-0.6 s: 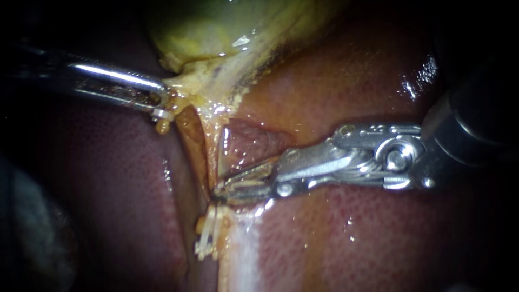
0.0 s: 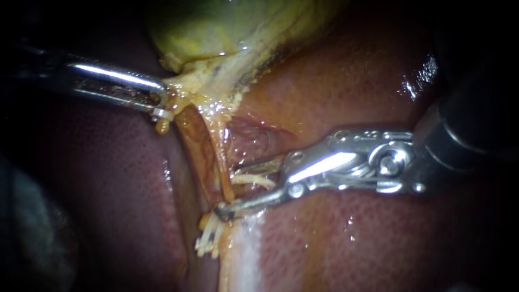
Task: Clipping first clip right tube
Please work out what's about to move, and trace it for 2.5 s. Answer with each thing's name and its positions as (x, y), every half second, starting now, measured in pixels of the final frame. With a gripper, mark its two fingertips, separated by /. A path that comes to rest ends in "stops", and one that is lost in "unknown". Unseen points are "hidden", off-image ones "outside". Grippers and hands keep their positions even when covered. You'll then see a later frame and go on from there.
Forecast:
white surgical clip: (250, 189) (223, 199) (209, 208) (208, 209) stops
right gripper: (233, 170)/(217, 211) (198, 183)/(190, 223) (181, 194)/(176, 234) (177, 200)/(174, 230) (174, 205)/(172, 225) (171, 210)/(170, 222)

